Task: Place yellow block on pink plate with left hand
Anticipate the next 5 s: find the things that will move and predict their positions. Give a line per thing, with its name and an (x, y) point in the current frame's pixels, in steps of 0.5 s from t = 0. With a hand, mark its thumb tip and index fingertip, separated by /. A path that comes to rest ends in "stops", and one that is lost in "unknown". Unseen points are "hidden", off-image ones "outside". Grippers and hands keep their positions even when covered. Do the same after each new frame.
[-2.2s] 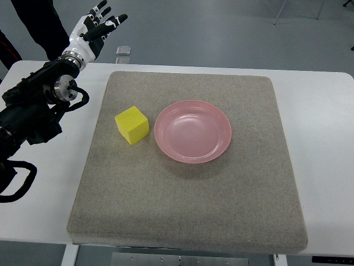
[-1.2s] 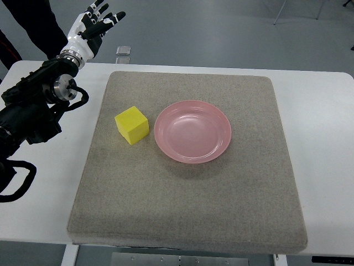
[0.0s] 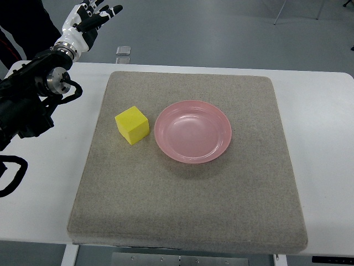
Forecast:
black and white robot hand: (121, 7)/(98, 0) (132, 35)/(122, 13) (143, 64)/(145, 27) (128, 96)/(147, 61) (116, 118)/(148, 87) (119, 127)/(150, 96) (121, 133)/(151, 104) (119, 135)/(151, 108) (120, 136)/(154, 110) (122, 136)/(154, 114) (127, 130)/(150, 111)

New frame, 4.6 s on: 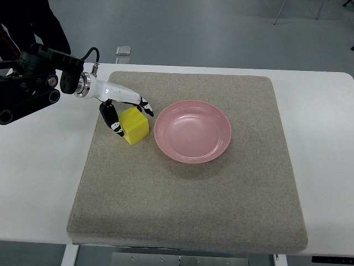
yellow block: (132, 125) (135, 121) (137, 101) (165, 100) (188, 120) (190, 127) stops
black and white robot hand: (123, 135)/(153, 115) (128, 129)/(150, 110) (131, 109)/(149, 89) (158, 108)/(177, 88) (180, 128)/(200, 109) (182, 135)/(202, 116) (181, 135)/(206, 116) (179, 135)/(211, 111) (168, 118)/(199, 89) (141, 92)/(163, 59) (124, 69)/(129, 29)

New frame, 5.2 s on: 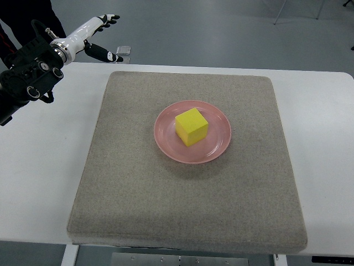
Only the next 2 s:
black and white robot hand: (122, 60)/(119, 17) (119, 50)/(109, 18) (116, 40)/(100, 18) (110, 31)/(92, 15) (109, 25)/(91, 10)

